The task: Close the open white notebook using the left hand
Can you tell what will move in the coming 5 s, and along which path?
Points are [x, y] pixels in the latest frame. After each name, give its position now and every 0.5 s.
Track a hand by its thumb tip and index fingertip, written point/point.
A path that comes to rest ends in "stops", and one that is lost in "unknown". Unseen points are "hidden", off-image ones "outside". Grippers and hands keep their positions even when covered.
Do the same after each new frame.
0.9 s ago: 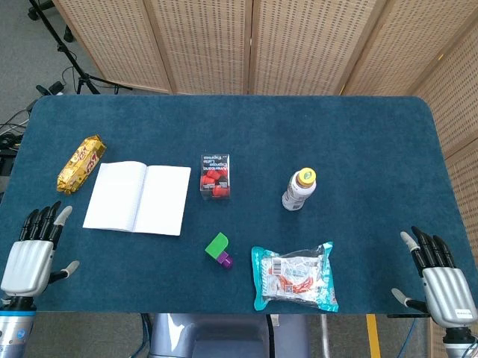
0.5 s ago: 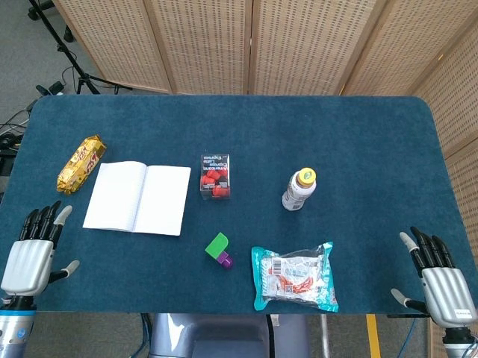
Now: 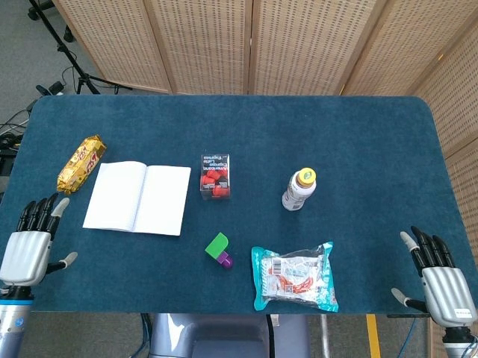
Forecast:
white notebook: [137, 198] [137, 198] [137, 198] [137, 198] [137, 198] [137, 198] [137, 198] [137, 198] [140, 190] [144, 181] [152, 178]
left robot hand: [76, 254]/[68, 199] [78, 243]/[76, 191] [91, 234]/[93, 184] [101, 231]/[105, 183] [105, 231]/[111, 184] [108, 231]/[114, 185] [109, 231]/[116, 185] [110, 231]/[117, 185] [112, 220]/[121, 181] [116, 210]/[125, 175] [122, 207]/[131, 172]

